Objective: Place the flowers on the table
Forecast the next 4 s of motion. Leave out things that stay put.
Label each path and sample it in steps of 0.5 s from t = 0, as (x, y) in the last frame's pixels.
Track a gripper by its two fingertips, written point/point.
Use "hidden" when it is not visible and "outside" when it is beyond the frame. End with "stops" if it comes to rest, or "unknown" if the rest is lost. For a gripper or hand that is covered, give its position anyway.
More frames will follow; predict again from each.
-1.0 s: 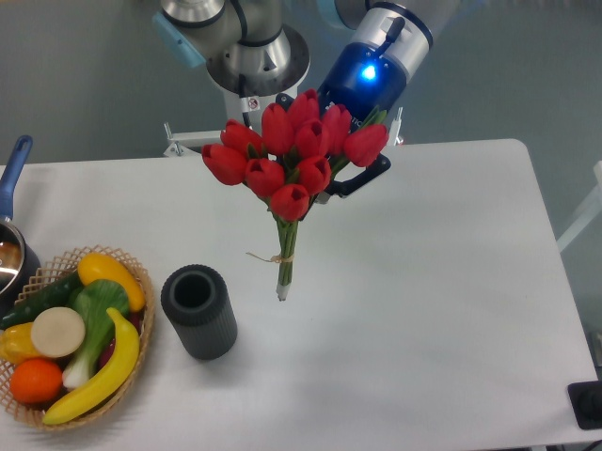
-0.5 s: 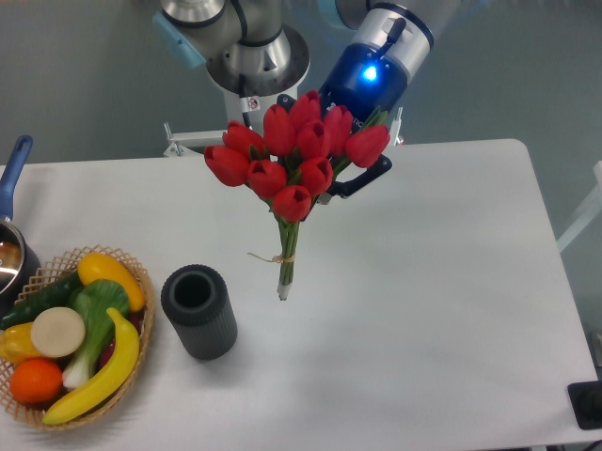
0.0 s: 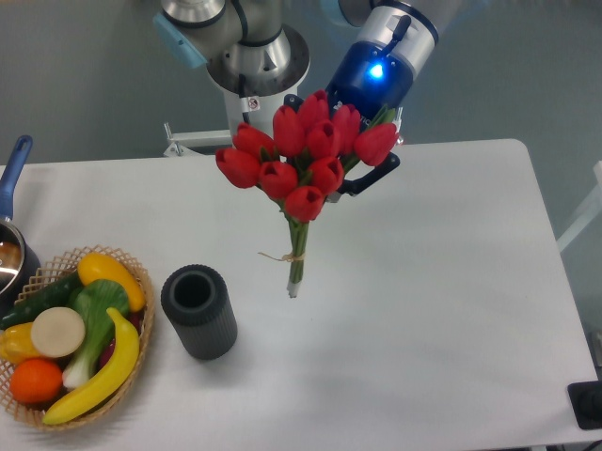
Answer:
red tulip bouquet: (304, 175) (332, 181) (358, 199) (359, 229) (360, 259) (364, 286) (372, 303) stops
gripper: (310, 216)/(279, 197) (347, 217)/(315, 207) (383, 212)/(355, 211) (381, 220)/(356, 220) (378, 247)/(355, 246) (379, 277)/(357, 275) (398, 282)/(351, 278) (441, 264)/(387, 256) (472, 255)/(421, 234)

